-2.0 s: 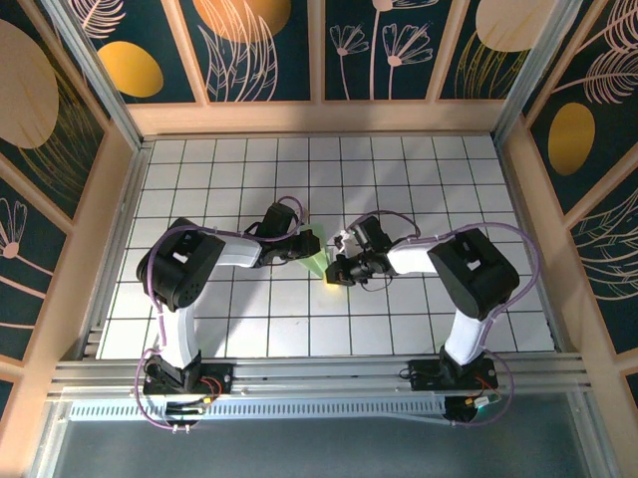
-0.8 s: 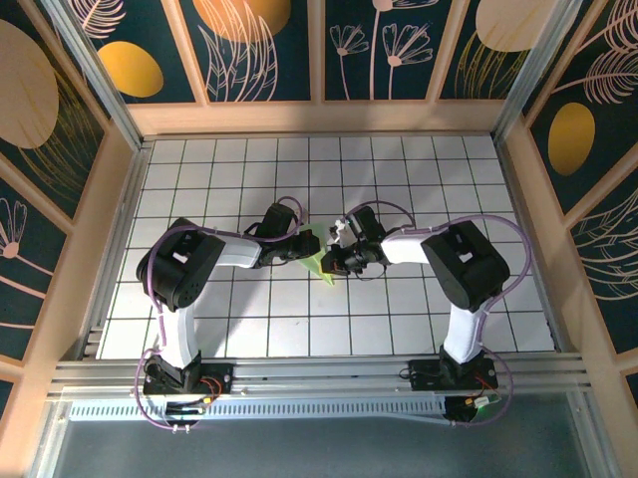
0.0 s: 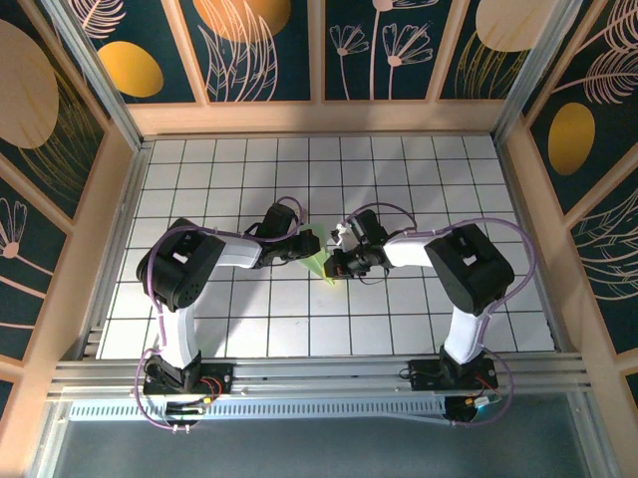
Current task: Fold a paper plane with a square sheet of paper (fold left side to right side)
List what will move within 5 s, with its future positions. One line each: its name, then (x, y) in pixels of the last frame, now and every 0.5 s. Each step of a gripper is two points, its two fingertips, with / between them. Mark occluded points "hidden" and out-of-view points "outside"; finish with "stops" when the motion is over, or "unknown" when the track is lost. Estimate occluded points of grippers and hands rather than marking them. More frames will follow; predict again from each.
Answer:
green folded paper: (312, 250) (312, 250) (312, 250) (312, 250) (312, 250) (312, 250) (326, 222) (342, 191) (329, 199) (325, 198) (323, 201)
robot's left gripper: (318, 247)/(318, 247) (318, 247)/(318, 247) (318, 247)/(318, 247) (318, 247)/(318, 247) (315, 242)/(320, 240) (284, 224)/(298, 221) (270, 229)/(287, 225) (292, 202)/(307, 200) (319, 190)/(324, 192) (322, 193)/(325, 195) (323, 195)/(325, 195)
robot's right gripper: (325, 276)/(325, 276) (328, 280)/(329, 280) (331, 283)/(331, 283) (334, 287)/(334, 287) (336, 274)/(343, 274) (321, 249)/(330, 249) (319, 250)/(319, 250) (346, 201)/(346, 201) (345, 206)/(345, 206) (342, 205)/(342, 205) (338, 208)/(338, 208)

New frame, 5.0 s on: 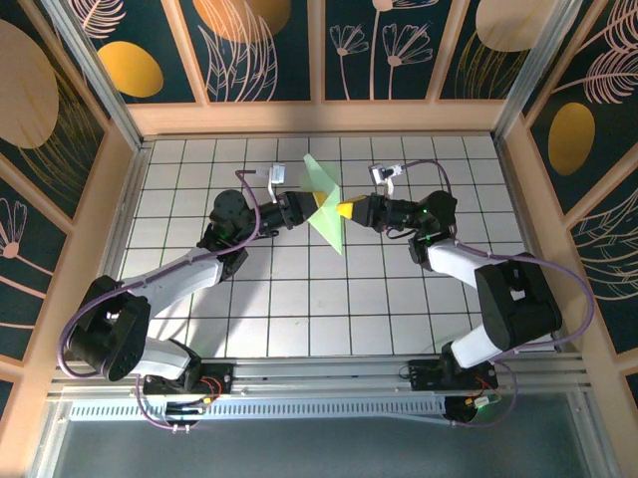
green folded paper: (323, 201) (322, 196) (322, 190) (323, 193) (321, 172) (325, 191) (331, 221) (336, 238) (341, 236) (339, 239) (330, 251)
robot's left gripper: (323, 195)/(325, 195) (320, 190)/(321, 190) (320, 189)/(320, 189) (320, 191)/(322, 191) (274, 185)/(291, 187) (207, 208)/(232, 199) (215, 211)/(241, 203) (255, 221)/(277, 215) (306, 229)/(322, 222) (325, 226)/(329, 224) (316, 239)/(316, 239)
robot's right gripper: (338, 208)/(338, 208) (352, 202)/(355, 194) (333, 230)/(337, 222) (332, 212)/(332, 211) (330, 195)/(330, 195) (348, 222)/(348, 222) (330, 251)/(344, 242) (341, 227)/(370, 224) (374, 220)/(399, 229) (369, 219)/(392, 227) (356, 231)/(375, 234)

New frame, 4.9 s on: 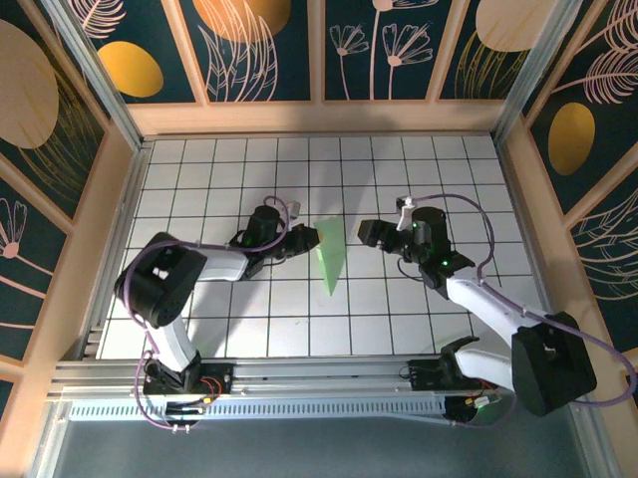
green folded paper: (331, 249) (324, 259) (326, 263) (328, 266) (329, 268) (331, 268) (332, 268) (333, 268) (335, 268) (337, 267) (340, 267)
robot's left gripper: (320, 237)/(320, 237) (313, 249)/(313, 249) (315, 250)/(315, 250) (314, 253)/(314, 253) (312, 256)/(314, 256) (307, 249)/(318, 253) (335, 276)/(351, 286) (325, 281)/(338, 290) (330, 284)/(331, 285) (334, 286)/(334, 286) (338, 280)/(338, 280)
robot's right gripper: (360, 226)/(380, 230) (342, 252)/(355, 250) (333, 258)/(340, 255) (336, 249)/(341, 246) (340, 243)/(340, 243) (344, 245)/(344, 245) (345, 244)/(345, 244) (345, 246)/(345, 246) (346, 246)/(346, 246) (354, 240)/(359, 242) (379, 234)/(391, 239)

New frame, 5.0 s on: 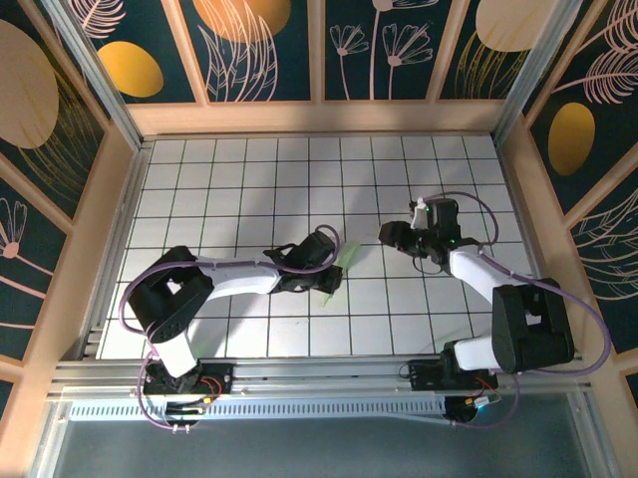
green folded paper: (340, 267) (346, 267) (350, 267) stops
robot's left gripper: (337, 280)/(338, 280) (345, 277)/(345, 277) (350, 277)/(350, 277) (352, 277)/(352, 277) (351, 280)/(351, 280) (348, 278)/(351, 276) (345, 268)/(348, 266) (343, 269)/(344, 269) stops
robot's right gripper: (379, 234)/(391, 239) (370, 248)/(379, 252) (358, 253)/(366, 258) (356, 255)/(363, 259) (356, 259)/(363, 263) (356, 259)/(363, 263) (355, 259)/(363, 263) (355, 259)/(363, 263) (355, 259)/(363, 263) (358, 257)/(365, 261) (350, 248)/(350, 248)

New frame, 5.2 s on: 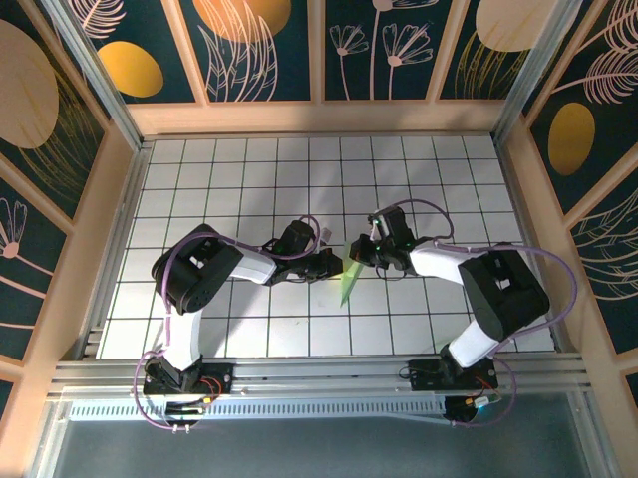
robot's left gripper: (344, 270)/(344, 270) (344, 270)/(344, 270) (344, 270)/(344, 270) (342, 268)/(344, 267) (340, 255)/(340, 255) (349, 282)/(349, 282) (347, 287)/(347, 287) stops

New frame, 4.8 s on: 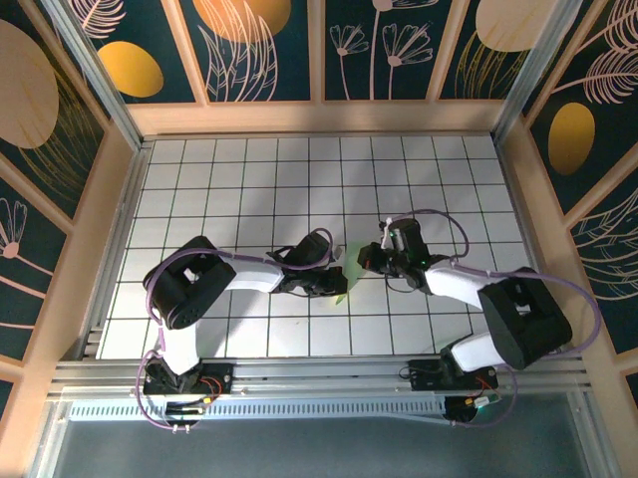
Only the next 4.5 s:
robot's right gripper: (359, 257)/(359, 258) (354, 269)/(354, 269) (354, 273)/(354, 273) (362, 263)/(363, 263) (373, 248)/(373, 248) (388, 237)/(389, 237) (360, 259)/(360, 259) (348, 276)/(348, 276) stops

